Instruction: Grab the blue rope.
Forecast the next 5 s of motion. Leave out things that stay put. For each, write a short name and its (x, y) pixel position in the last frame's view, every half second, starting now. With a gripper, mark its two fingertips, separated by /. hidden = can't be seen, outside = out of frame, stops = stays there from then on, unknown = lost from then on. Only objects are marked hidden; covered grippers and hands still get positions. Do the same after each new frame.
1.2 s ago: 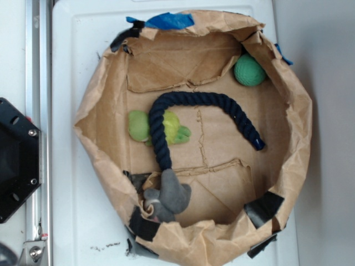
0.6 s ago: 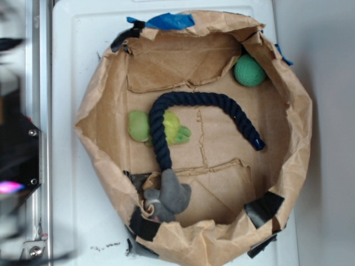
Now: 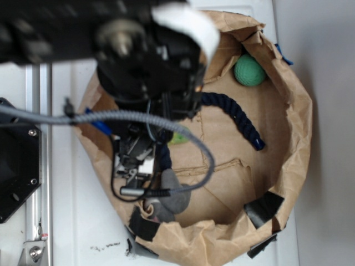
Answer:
robot's right gripper: (154, 90)/(147, 153) (164, 88)/(161, 143) (174, 90)/(173, 143) (204, 92)/(210, 140) (211, 84)/(219, 129) (212, 81)/(217, 126) (217, 80)/(208, 127) (228, 82)/(216, 127) (233, 85)/(222, 128) (234, 96)/(227, 122) (234, 100)/(230, 118)

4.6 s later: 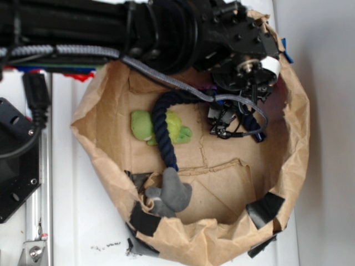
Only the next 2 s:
dark blue rope: (200, 115) (202, 113) (182, 131) (179, 142) (177, 149)
green plush toy: (160, 127) (160, 127) (151, 135) (150, 132) (150, 130)
robot's right gripper: (234, 98)/(228, 121) (234, 100)/(230, 118) (214, 120)/(210, 139) (200, 138)/(196, 161) (198, 121)/(200, 146)

